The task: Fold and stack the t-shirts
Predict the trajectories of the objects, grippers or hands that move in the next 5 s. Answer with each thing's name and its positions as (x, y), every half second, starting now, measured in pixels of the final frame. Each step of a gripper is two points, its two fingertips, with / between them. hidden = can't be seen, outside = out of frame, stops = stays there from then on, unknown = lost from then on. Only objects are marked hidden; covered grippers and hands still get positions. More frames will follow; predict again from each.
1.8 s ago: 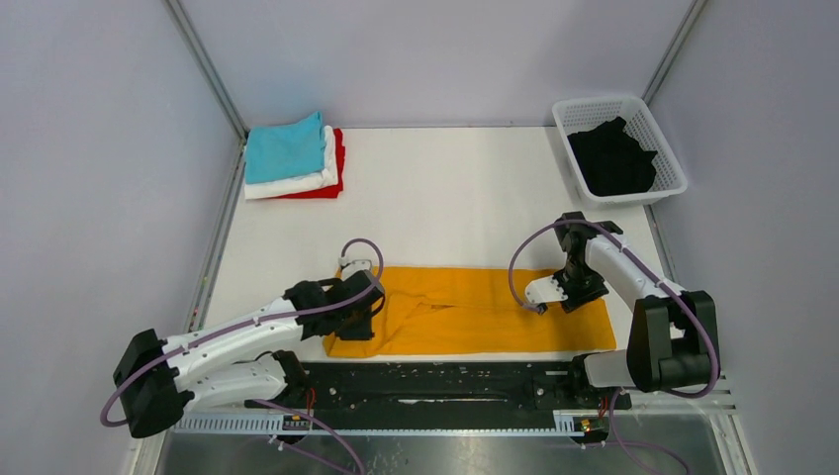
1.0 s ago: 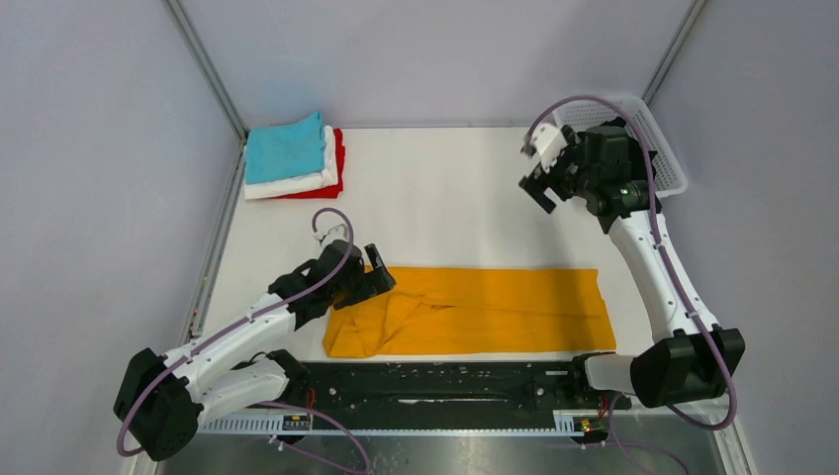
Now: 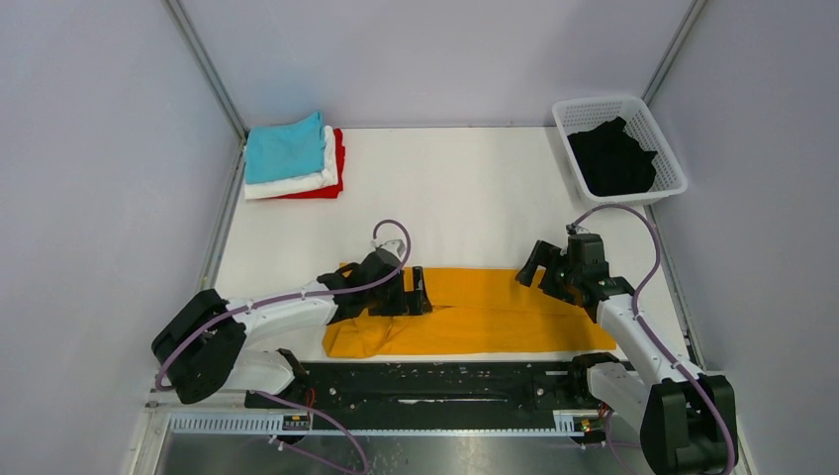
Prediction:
orange t-shirt: (469, 311) (469, 311) (469, 311) (469, 311) (469, 280) (449, 258) (445, 245) (444, 237) stops
robot's left gripper: (398, 309)/(431, 308) (423, 326)/(455, 338) (415, 317)/(449, 334) (377, 312)/(409, 304) (402, 230)/(428, 212) (447, 170)/(462, 148) (443, 155)/(452, 130) (431, 146)/(450, 124) (413, 286)/(446, 286) (400, 343)/(430, 347) (419, 344)/(431, 346)
robot's right gripper: (516, 277)/(547, 289) (515, 281)/(546, 293) (518, 277)/(549, 289) (518, 282)/(549, 295) (506, 286)/(534, 301) (426, 310)/(452, 318) (419, 298)/(448, 299) (470, 284)/(500, 289) (484, 320)/(513, 323) (499, 332)/(502, 333) (498, 334)/(498, 334)

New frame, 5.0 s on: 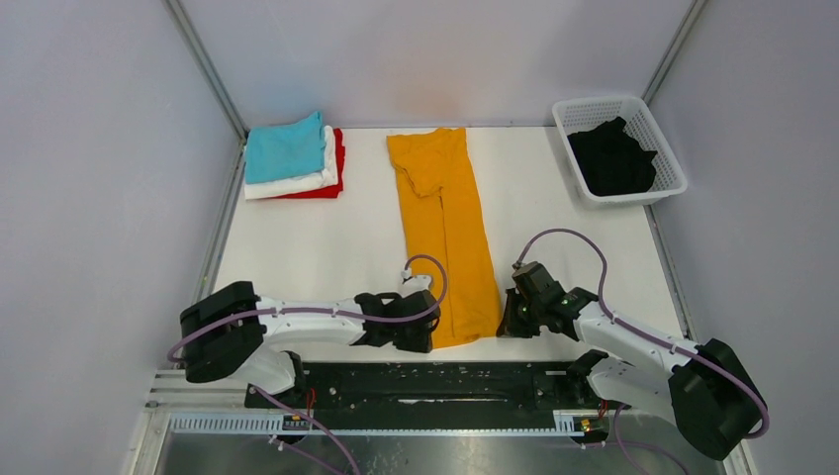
orange t-shirt: (444, 237) (446, 241) (445, 250) (442, 232) (441, 216) stops
robot's left gripper: (422, 345)/(430, 346) (421, 350)/(422, 350) (414, 360)/(414, 360) (414, 298)/(414, 298) (411, 237)/(411, 237) (404, 225)/(404, 225) (388, 225)/(421, 219) (376, 270)/(409, 262) (391, 276)/(415, 269) (405, 275)/(416, 271) (401, 285)/(412, 282)
robot's right gripper: (498, 334)/(498, 334) (501, 341)/(501, 341) (494, 358)/(495, 358) (480, 309)/(480, 309) (473, 241)/(473, 241) (472, 220)/(472, 220) (458, 211)/(489, 220) (470, 250)/(494, 264) (475, 263)/(486, 270) (479, 274)/(479, 274) (481, 279)/(481, 279)

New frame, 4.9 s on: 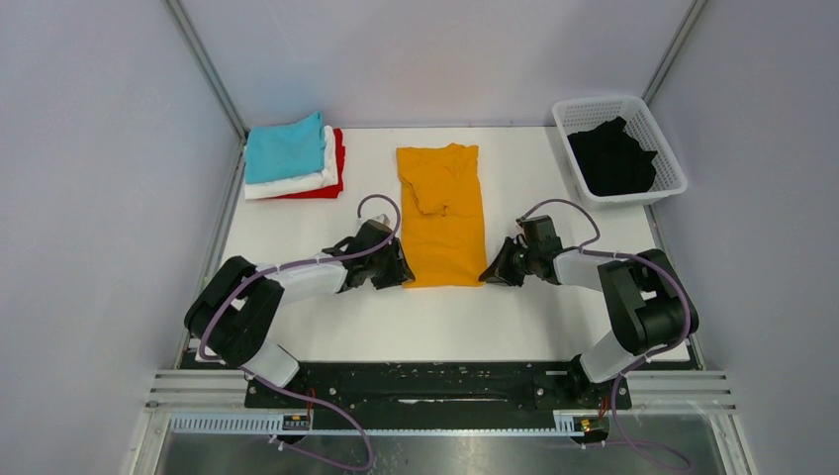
orange t-shirt: (440, 215) (442, 222) (441, 247) (440, 256) (439, 248) (439, 242) (442, 234) (443, 232) (445, 233) (430, 227) (390, 202)
robot's left gripper: (401, 282)/(413, 278) (413, 287)/(413, 287) (405, 314)/(405, 314) (397, 308)/(397, 308) (387, 247)/(387, 247) (390, 209)/(390, 208) (399, 193)/(401, 192) (377, 201)/(408, 189) (398, 219)/(427, 213) (424, 218)/(425, 218) (365, 187)/(367, 188)
robot's right gripper: (481, 278)/(481, 278) (481, 280)/(481, 280) (485, 313)/(485, 313) (494, 309)/(495, 309) (490, 253)/(490, 253) (485, 218)/(485, 218) (483, 199)/(485, 201) (492, 187)/(518, 204) (537, 219)/(566, 235) (558, 227)/(591, 244) (558, 230)/(592, 247)

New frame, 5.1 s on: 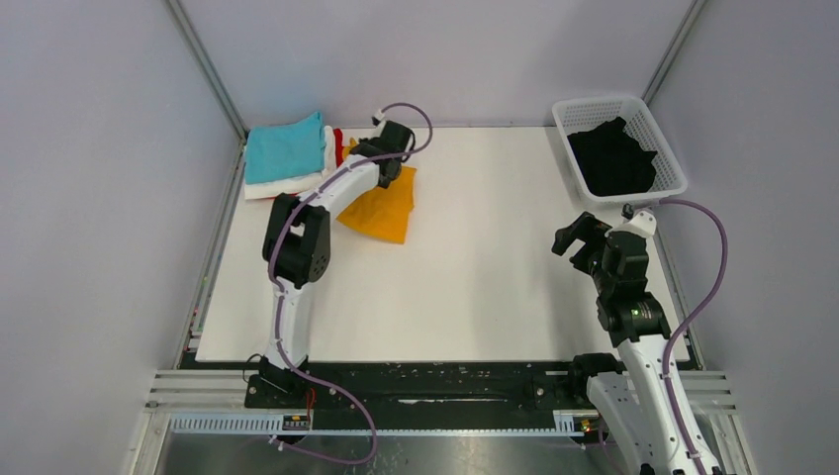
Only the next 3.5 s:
orange t-shirt: (380, 194) (323, 145) (303, 123) (293, 140) (285, 139) (285, 148) stops
robot's left gripper: (351, 175)/(352, 175) (311, 121)/(312, 122) (289, 96)/(291, 97) (275, 126)/(276, 127) (258, 124)/(262, 124) (249, 135)/(282, 132) (311, 133)/(346, 130) (337, 201)/(372, 197)
robot's right gripper: (558, 231)/(592, 247) (554, 234)/(587, 251) (553, 236)/(587, 252) (551, 239)/(585, 255) (548, 240)/(582, 256) (549, 238)/(583, 254) (552, 234)/(585, 250) (556, 255)/(589, 273)

